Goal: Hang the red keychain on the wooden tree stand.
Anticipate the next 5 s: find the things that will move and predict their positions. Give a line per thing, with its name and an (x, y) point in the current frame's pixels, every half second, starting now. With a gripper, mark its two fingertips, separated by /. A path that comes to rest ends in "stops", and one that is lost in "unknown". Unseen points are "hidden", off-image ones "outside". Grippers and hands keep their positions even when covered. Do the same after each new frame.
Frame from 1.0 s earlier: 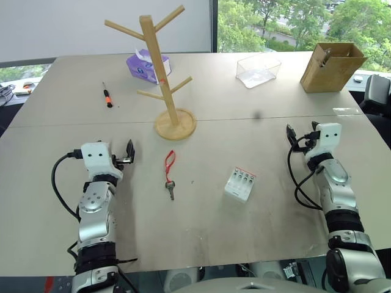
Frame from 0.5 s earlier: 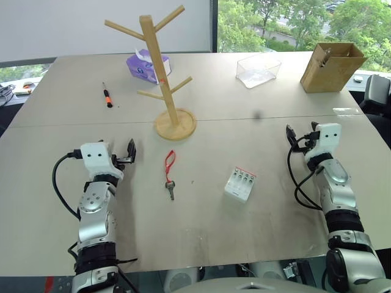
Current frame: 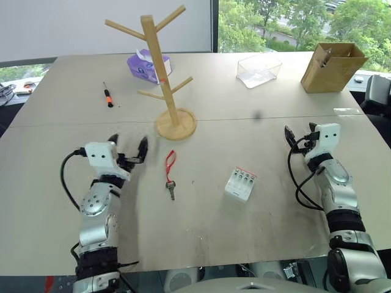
white battery charger: (240, 184) (240, 184) (240, 184) (240, 184) (242, 181) (254, 138) (291, 109) (325, 112) (328, 118) stops
left gripper: (117, 134)/(146, 136) (192, 193)/(205, 226) (195, 195)/(208, 229) (197, 193)/(210, 226) (198, 191)/(211, 225) (196, 181)/(212, 212) (197, 164)/(216, 192) (195, 158)/(216, 184) (166, 154)/(193, 166) (131, 156)/(165, 154) (140, 165)/(174, 163)
right gripper: (286, 126)/(310, 123) (265, 138)/(279, 122) (246, 174)/(255, 152) (239, 176)/(250, 156) (243, 170)/(246, 165) (259, 130)/(261, 127) (300, 108)/(301, 106) (320, 106)/(330, 103) (293, 137)/(306, 123) (275, 190)/(275, 160) (275, 194)/(274, 163)

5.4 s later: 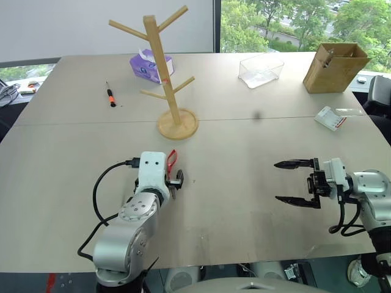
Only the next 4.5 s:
key with red loop keychain: (172, 175) (170, 151) (169, 121) (172, 89) (166, 93) (161, 99) (166, 104) (168, 103) (173, 103) (173, 100)
left gripper: (147, 172)/(180, 170) (152, 150)/(176, 148) (158, 121)/(171, 120) (162, 84)/(167, 84) (160, 90)/(164, 90) (160, 97)/(163, 96) (164, 103)/(167, 103) (166, 101)/(169, 101) (155, 94)/(178, 95) (144, 94)/(179, 96)
right gripper: (275, 197)/(274, 165) (274, 177)/(274, 144) (273, 154)/(275, 120) (269, 126)/(273, 90) (268, 124)/(271, 89) (266, 122)/(270, 89) (265, 124)/(269, 90) (264, 124)/(268, 90) (262, 122)/(268, 91) (257, 121)/(270, 98)

